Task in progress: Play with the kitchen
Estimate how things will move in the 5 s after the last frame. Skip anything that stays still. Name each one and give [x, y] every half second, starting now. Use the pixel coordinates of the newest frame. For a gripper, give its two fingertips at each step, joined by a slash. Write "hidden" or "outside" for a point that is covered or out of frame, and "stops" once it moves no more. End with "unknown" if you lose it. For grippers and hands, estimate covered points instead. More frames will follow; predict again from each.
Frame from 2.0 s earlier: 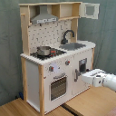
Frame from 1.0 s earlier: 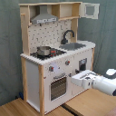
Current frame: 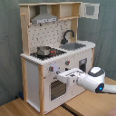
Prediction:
gripper: [58, 72]/[65, 69] [55, 69]/[63, 66] [52, 70]/[59, 66] [48, 69]/[55, 66] [51, 68]/[51, 68] stops

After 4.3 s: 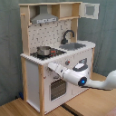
gripper: [51, 68]/[51, 68] [51, 68]/[51, 68] [51, 68]/[51, 68] [51, 68]/[51, 68] [50, 64]/[52, 72] [53, 66]/[56, 73] [58, 67]/[61, 74] [59, 63]/[62, 70] [62, 56]/[66, 63] [67, 48]/[71, 55] [73, 41]/[76, 49]

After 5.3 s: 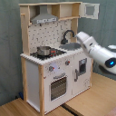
gripper: [77, 36]/[80, 44] [84, 29]/[87, 38] [91, 23]/[93, 33] [100, 17]/[101, 27] [109, 11]/[109, 22] outside/[114, 18] outside outside outside outside outside

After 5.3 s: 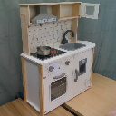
white microwave door with window: [90, 11] [90, 11] [90, 11] [90, 11] [90, 11] [90, 11] [90, 11] [90, 11] [90, 11] [90, 11] [87, 11]
gripper: outside outside outside outside outside outside outside [113, 7]/[113, 7] [108, 10]/[108, 10] [102, 10]/[102, 10] [96, 10]/[96, 10]

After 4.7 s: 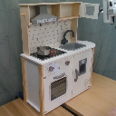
white microwave door with window: [90, 11] [86, 11] [82, 11] [79, 11] [77, 11] [75, 11] [73, 11] [72, 11] [71, 11] stops
gripper: [100, 10]/[100, 10] [94, 9]/[94, 9] [88, 9]/[88, 9] [83, 8]/[83, 8] [78, 8]/[78, 8] [74, 9]/[74, 9] [70, 10]/[70, 10] [67, 9]/[67, 9] [64, 9]/[64, 9] [63, 7]/[64, 12] [64, 6]/[66, 15]

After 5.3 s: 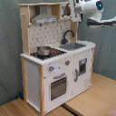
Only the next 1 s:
gripper: [66, 5]/[68, 15] [70, 3]/[71, 13] [74, 4]/[74, 14]

